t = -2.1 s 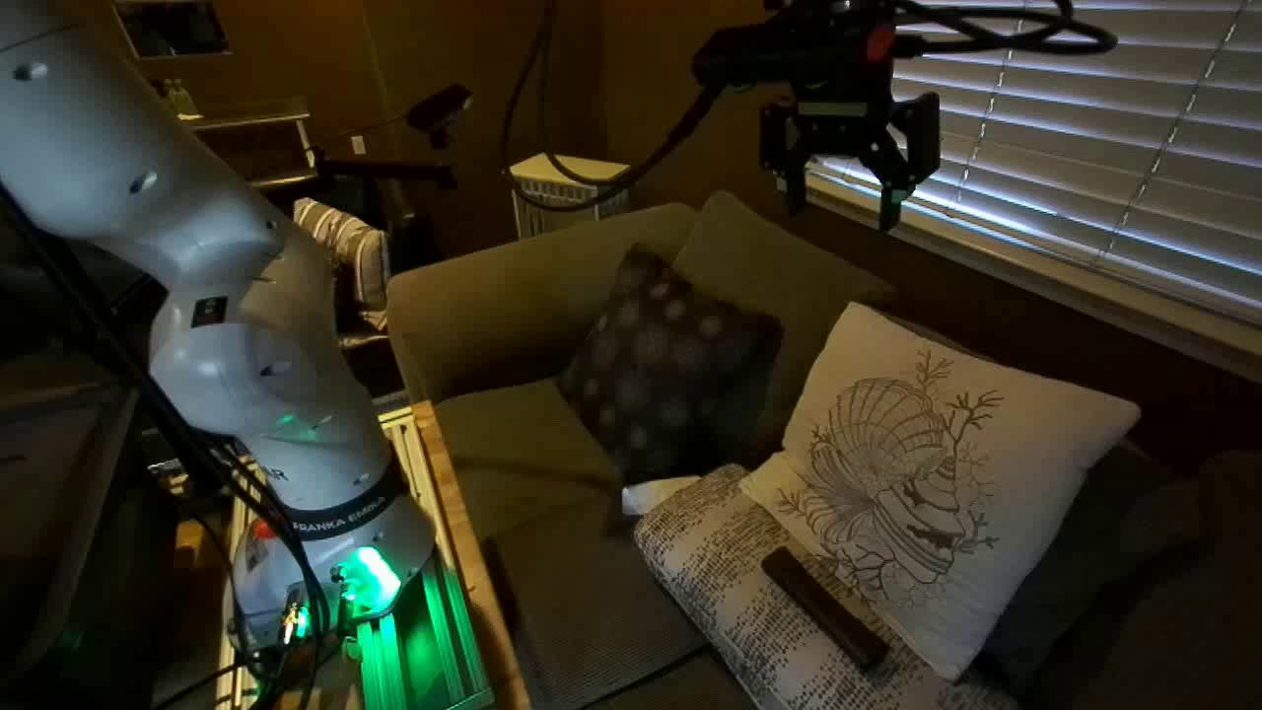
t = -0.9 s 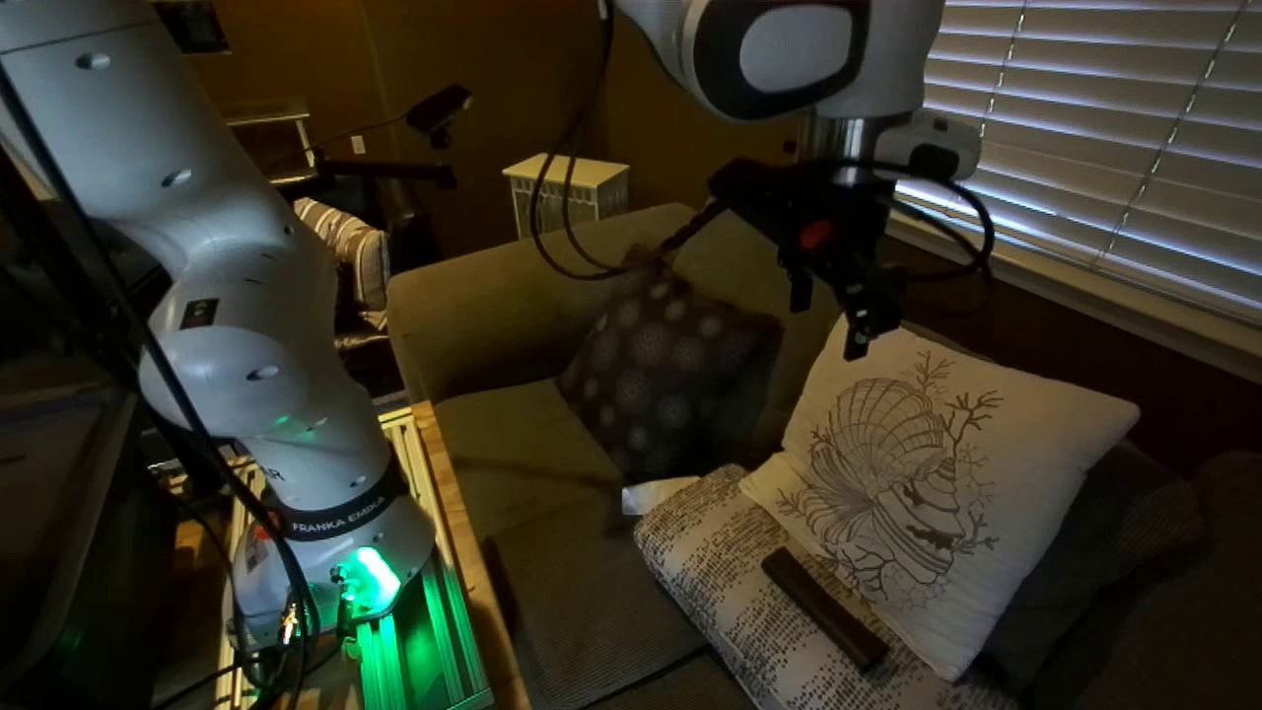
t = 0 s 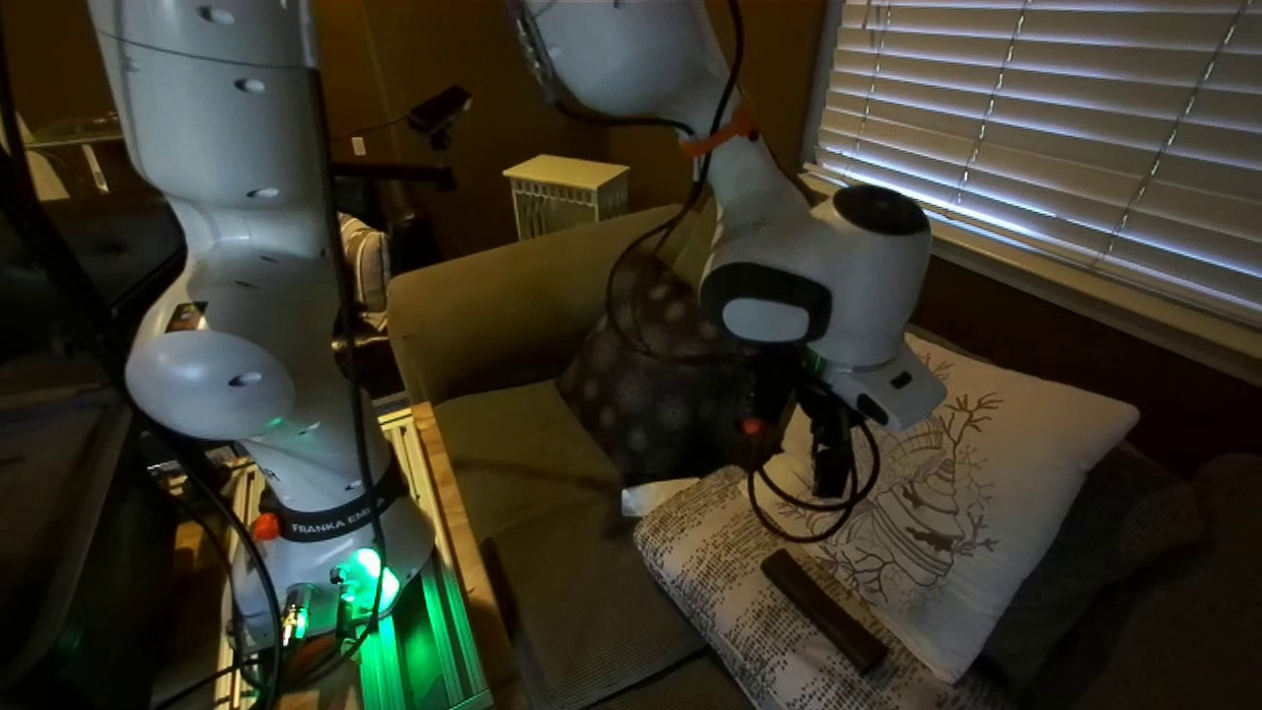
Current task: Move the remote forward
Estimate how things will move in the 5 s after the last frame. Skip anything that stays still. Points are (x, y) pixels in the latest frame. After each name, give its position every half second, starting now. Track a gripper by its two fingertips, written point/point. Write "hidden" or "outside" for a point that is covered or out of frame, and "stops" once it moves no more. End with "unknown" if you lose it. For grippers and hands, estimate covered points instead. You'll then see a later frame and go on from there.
gripper: (824, 492)/(821, 434) (812, 562)/(818, 505) (814, 566)/(819, 508) (809, 587)/(822, 533) (813, 614)/(832, 565) (816, 639)/(837, 593) (837, 659)/(858, 613) (852, 666)/(870, 620) (858, 670)/(874, 626) (864, 664)/(875, 635) (865, 660)/(876, 633)

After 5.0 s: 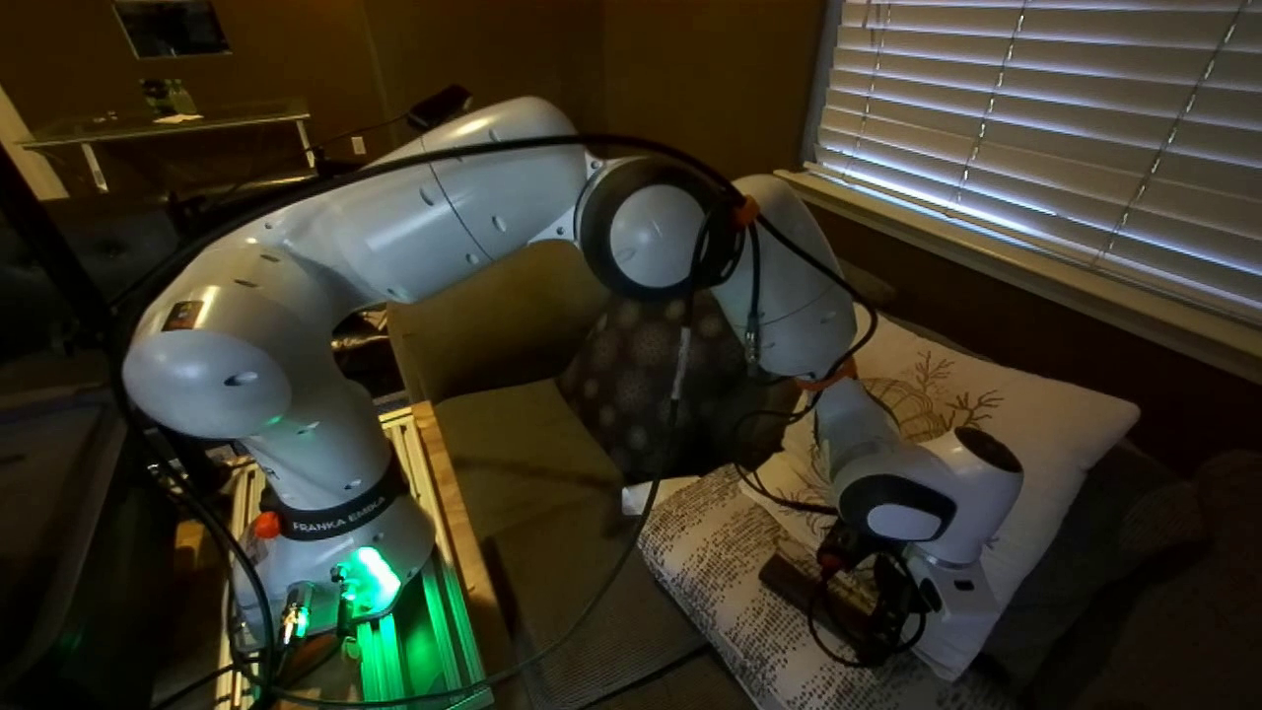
black remote control: (824, 609) (821, 580) (815, 555) (827, 552) (845, 547) (841, 550) (838, 550) (842, 548) (854, 550) (870, 558) (873, 567)
gripper: (865, 660)/(876, 633) (861, 628)/(876, 605) (848, 598)/(864, 576) (863, 585)/(881, 568) (887, 563)/(908, 548) (878, 562)/(897, 550) (869, 558)/(890, 549) (873, 533)/(895, 526) (877, 524)/(902, 520) (897, 520)/(917, 515) (903, 531)/(919, 526)

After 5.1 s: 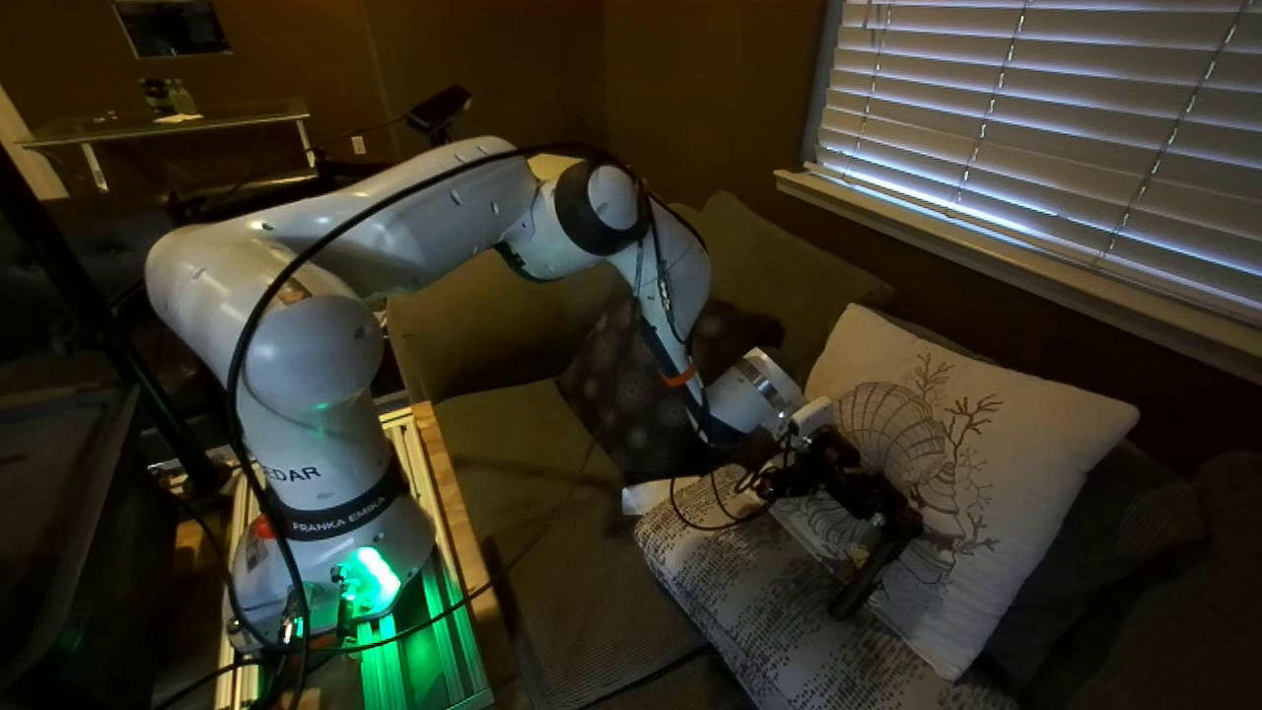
black remote control: (874, 568) (867, 562) (859, 557) (853, 552) (830, 549) (805, 548) stops
gripper: (902, 532)/(919, 528) (892, 528)/(909, 524) (877, 519)/(892, 514) (857, 510)/(871, 504) (842, 506)/(858, 496) (834, 510)/(854, 493) (829, 510)/(847, 489) (822, 508)/(838, 485) (843, 506)/(836, 474) (833, 516)/(815, 472) (805, 530)/(784, 486)

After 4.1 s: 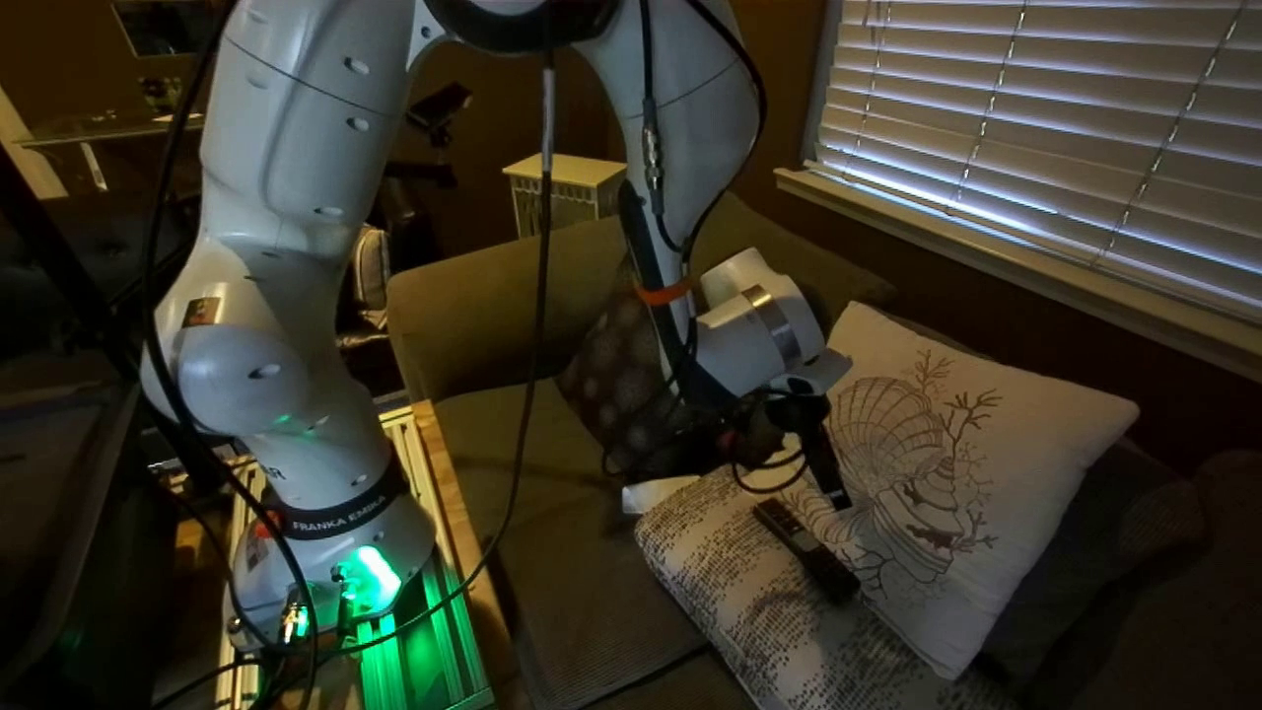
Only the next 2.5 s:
gripper: (844, 505)/(833, 469) (823, 525)/(804, 480) (806, 528)/(782, 485) (821, 515)/(791, 476) stops

